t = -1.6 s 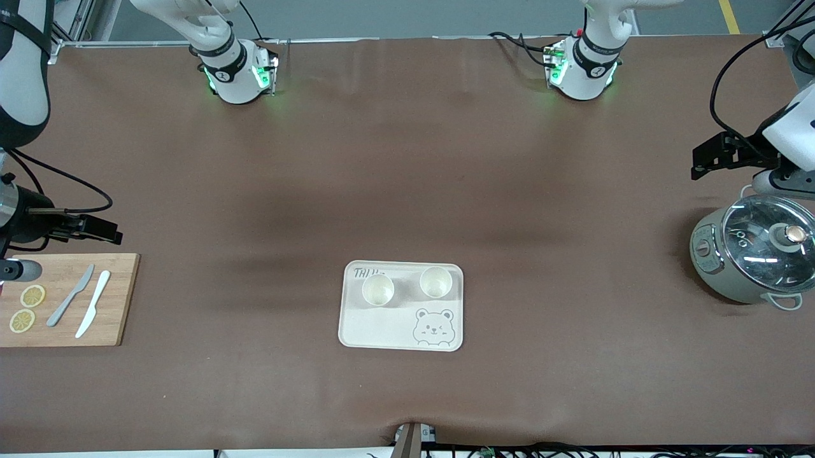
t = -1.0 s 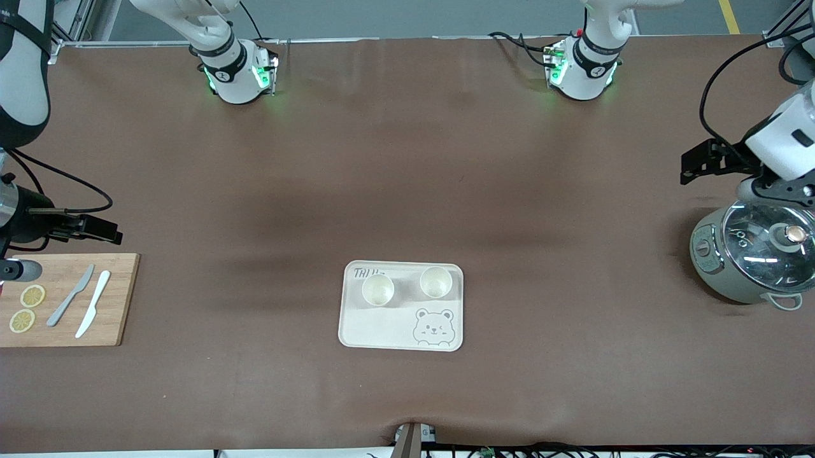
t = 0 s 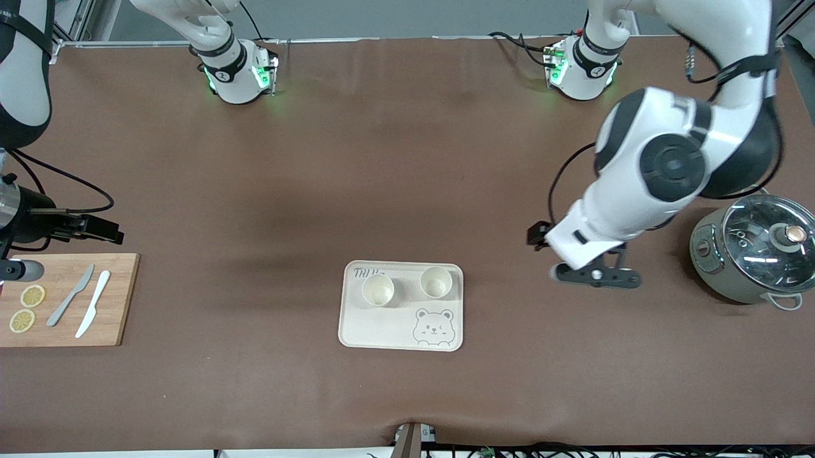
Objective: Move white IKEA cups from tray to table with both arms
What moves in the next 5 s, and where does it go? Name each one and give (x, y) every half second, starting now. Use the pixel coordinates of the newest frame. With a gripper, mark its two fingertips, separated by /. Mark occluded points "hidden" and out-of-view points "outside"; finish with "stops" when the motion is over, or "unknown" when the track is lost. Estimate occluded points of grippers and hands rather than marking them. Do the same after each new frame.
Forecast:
white cup: (436, 282) (436, 282) (436, 282) (436, 282) hidden hidden hidden (434, 285) (474, 283) (537, 252) (598, 215)
robot's left gripper: (539, 246)/(585, 251) (480, 265)/(522, 269) (448, 279)/(486, 282) (438, 290)/(474, 292) (432, 290)/(468, 292) (431, 290)/(466, 292) (430, 287)/(444, 286) (441, 290)/(442, 290) (483, 290)/(484, 290) (551, 254)/(552, 254) (612, 220)/(613, 220)
robot's right gripper: (73, 237)/(121, 239) (89, 243)/(137, 244) (133, 247)/(177, 252) (202, 264)/(243, 273) (276, 275)/(315, 285) (313, 280)/(349, 288) (333, 282)/(368, 289) (344, 283)/(378, 289) (348, 283)/(382, 289) (356, 286)/(375, 290) (365, 289)/(366, 289)

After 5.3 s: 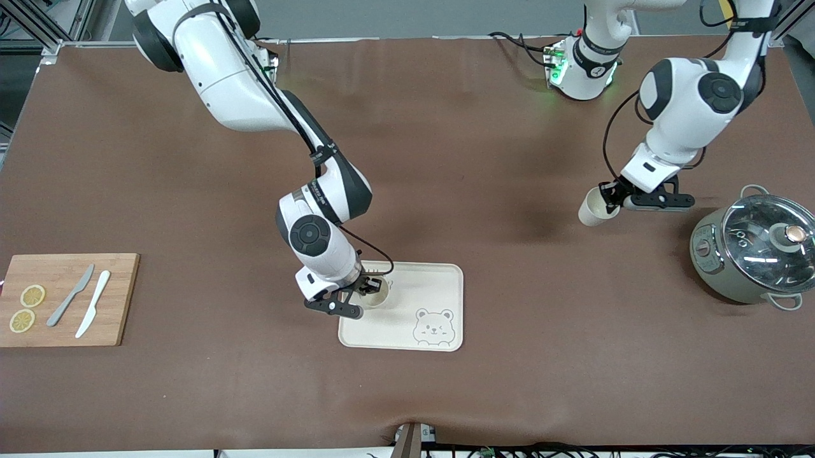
white cup: (373, 291) (352, 286) (277, 274) (255, 274) (234, 274) (216, 275) stops
robot's left gripper: (609, 211)/(611, 211) (599, 211)/(600, 211) (608, 214)/(609, 214) (612, 217)/(614, 217) (610, 218)/(628, 221) (606, 218)/(640, 222) (615, 216)/(650, 220) (641, 204)/(680, 206) (660, 201)/(703, 200) (661, 189)/(707, 186) (665, 188)/(716, 187)
robot's right gripper: (363, 291)/(364, 291) (341, 285)/(342, 285) (261, 274)/(262, 274) (197, 265)/(199, 265) (191, 273)/(192, 273) (204, 281)/(205, 280) (205, 281)/(207, 281) (205, 282)/(208, 281) (193, 284)/(217, 278) (185, 285)/(219, 277) (163, 277)/(199, 269)

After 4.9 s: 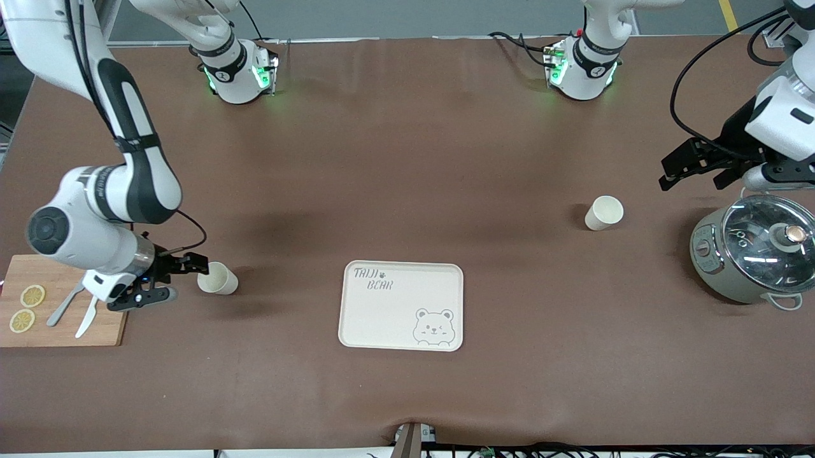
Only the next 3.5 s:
robot's left gripper: (663, 187)/(713, 185) (670, 181)/(724, 184) (673, 169)/(729, 176) (669, 169)/(725, 176) stops
robot's right gripper: (171, 280)/(207, 271) (116, 262)/(157, 253) (86, 245)/(131, 238) (78, 231)/(125, 226) (75, 231)/(122, 227) (73, 228)/(121, 224) (58, 205)/(108, 201) (27, 178)/(81, 175)

